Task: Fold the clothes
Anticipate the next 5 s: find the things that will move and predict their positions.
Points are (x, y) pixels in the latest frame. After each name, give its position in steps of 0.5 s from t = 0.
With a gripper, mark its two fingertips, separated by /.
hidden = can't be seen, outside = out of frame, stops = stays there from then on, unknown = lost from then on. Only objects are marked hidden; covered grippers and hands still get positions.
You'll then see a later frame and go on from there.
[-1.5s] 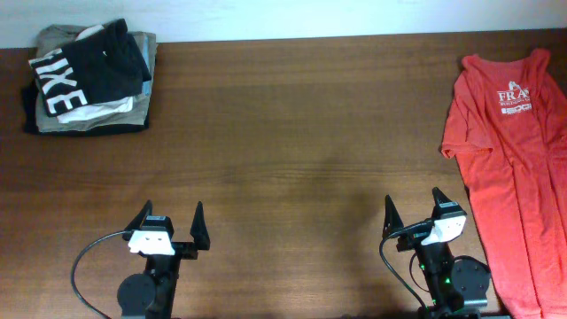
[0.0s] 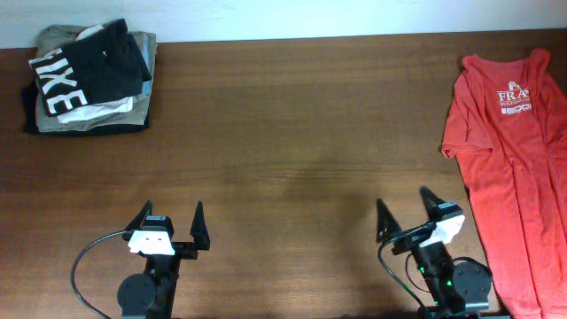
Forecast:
red printed T-shirt: (519, 173) (519, 173) (519, 173) (520, 173) (520, 173) (520, 173) (520, 173) (449, 167) (360, 160) (307, 156) (307, 156)
robot's left gripper: (152, 201)/(199, 202) (154, 201)/(201, 202) (154, 201)/(201, 203) (154, 201)/(201, 203) (154, 201)/(201, 203) (154, 201)/(201, 203) (154, 201)/(201, 203) (154, 201)/(201, 203) (154, 201)/(201, 203) (170, 188)/(218, 204) (137, 170)/(172, 150)
robot's right gripper: (381, 199)/(422, 188) (423, 111)/(476, 114) (480, 132)/(519, 142) (464, 133)/(494, 139) (458, 132)/(479, 134) (465, 131)/(480, 133) (477, 137)/(480, 138) (247, 84)/(247, 84) (375, 71)/(415, 82) (458, 81)/(495, 105) (458, 81)/(494, 105)

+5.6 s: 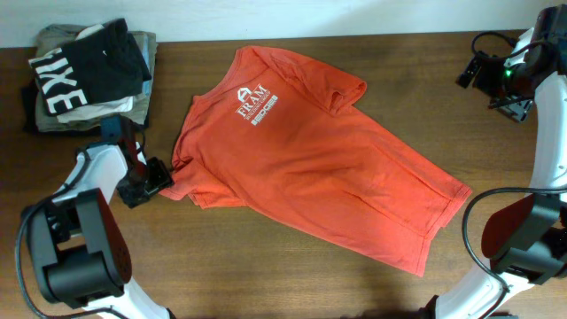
red printed T-shirt: (307, 156) (304, 157) (296, 159) (296, 159) (295, 156) (295, 154) (245, 182) (280, 149) (317, 95) (290, 100) (291, 85)
robot's left gripper: (148, 200)/(170, 187) (138, 198)/(138, 198) (135, 197)/(135, 197) (136, 196)/(136, 196) (136, 196)/(136, 196) (136, 198)/(136, 198) outside outside (60, 48)/(60, 48) outside (113, 87)/(113, 87)
robot's right gripper: (458, 81)/(494, 105) (458, 80)/(494, 105) (407, 141)/(455, 162) (373, 250)/(410, 275) (381, 261)/(411, 293) (409, 260)/(409, 260) (506, 134)/(506, 134) (496, 54)/(496, 54) (520, 50)/(520, 50) outside (480, 75)/(480, 75)

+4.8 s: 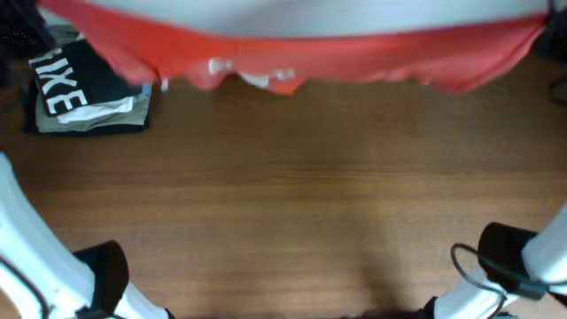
red printed T-shirt: (288, 53) (297, 132) (302, 143) (306, 155) (309, 161) (308, 161) (300, 161) (289, 164) stops
robot's left gripper: outside (115, 145)/(115, 145) (151, 219)/(151, 219) (158, 154)/(158, 154) (188, 127)/(190, 126) (203, 172)/(203, 172) (176, 200)/(176, 200) (174, 190)/(200, 177) (208, 196)/(215, 192) (209, 195)/(209, 195) (212, 145)/(225, 139)
robot's right gripper: (549, 17)/(549, 18) (483, 162)/(483, 162) (472, 266)/(472, 266) (457, 250)/(457, 250) (458, 219)/(459, 220) (419, 220)/(429, 227) (415, 228)/(415, 228) (415, 183)/(452, 208) stops

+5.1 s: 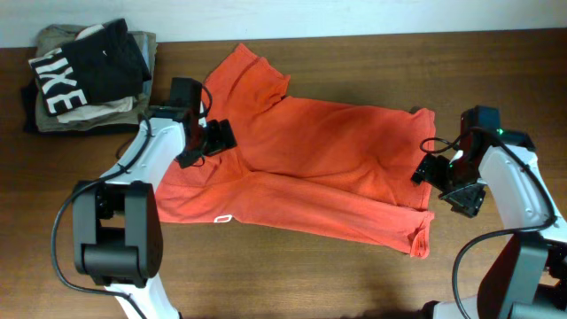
red printed T-shirt: (289, 162) (287, 162) (287, 162) (287, 162) (287, 162) (293, 162) (303, 161) (303, 162) (278, 168) (268, 170) (270, 171)
robot's left gripper: (201, 154)/(234, 140) (164, 184)/(200, 166) (164, 184)/(200, 166) (164, 184)/(200, 166) (164, 184)/(200, 165) (164, 181)/(200, 162) (194, 167)/(211, 162) (213, 195)/(213, 195) (139, 199)/(139, 199) (178, 227)/(178, 227) (159, 245)/(159, 245)
robot's right gripper: (416, 185)/(451, 209) (418, 202)/(434, 213) (425, 216)/(449, 229) (427, 213)/(434, 218) (411, 210)/(434, 227) (442, 207)/(442, 207) (424, 183)/(455, 203) (418, 226)/(431, 236) (423, 191)/(442, 204) (402, 240)/(410, 244) (430, 223)/(441, 229)

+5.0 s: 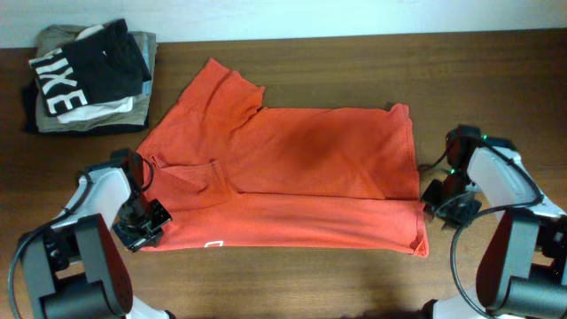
red printed T-shirt: (270, 171) (269, 171) (269, 171) (269, 171) (269, 171) (269, 171) (270, 172) (272, 181) (275, 200) (276, 210) (278, 211)
robot's left gripper: (159, 245)/(159, 245) (189, 97)/(227, 87) (221, 74)/(258, 75) (209, 82)/(240, 82) (226, 85)/(226, 85) (226, 87)/(226, 87) (225, 87)/(225, 87) (196, 110)/(196, 110) (180, 158)/(180, 158) (173, 218)/(173, 218) (159, 198)/(180, 195)
robot's right gripper: (430, 223)/(441, 229) (422, 123)/(460, 145) (408, 139)/(449, 156) (406, 147)/(447, 164) (412, 90)/(453, 102) (382, 112)/(416, 115) (401, 114)/(401, 114) (409, 124)/(410, 125) (427, 150)/(427, 150) (418, 212)/(418, 212) (400, 207)/(440, 212)

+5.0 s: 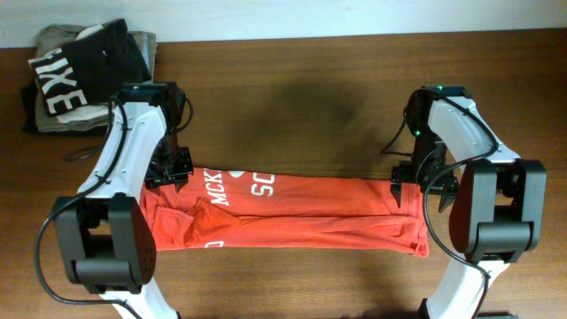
red printed T-shirt: (278, 211) (280, 211) (283, 211) (252, 205) (218, 206) (223, 206) (245, 206) (256, 208) stops
robot's left gripper: (159, 198)/(180, 195) (176, 228)/(176, 228) (195, 202)/(195, 202) (158, 214)/(158, 214) (92, 201)/(95, 199) (95, 197)/(130, 167) (97, 198)/(132, 168) (97, 198)/(132, 168) (97, 198)/(132, 168) (97, 198)/(132, 168) (167, 234)/(190, 203)
robot's right gripper: (400, 207)/(440, 212) (389, 202)/(420, 206) (387, 203)/(387, 203) (403, 205)/(403, 205) (408, 126)/(448, 139) (357, 197)/(385, 212) (412, 198)/(412, 198) (332, 194)/(336, 193) (297, 178)/(336, 178) (280, 227)/(281, 227) (450, 121)/(491, 144)

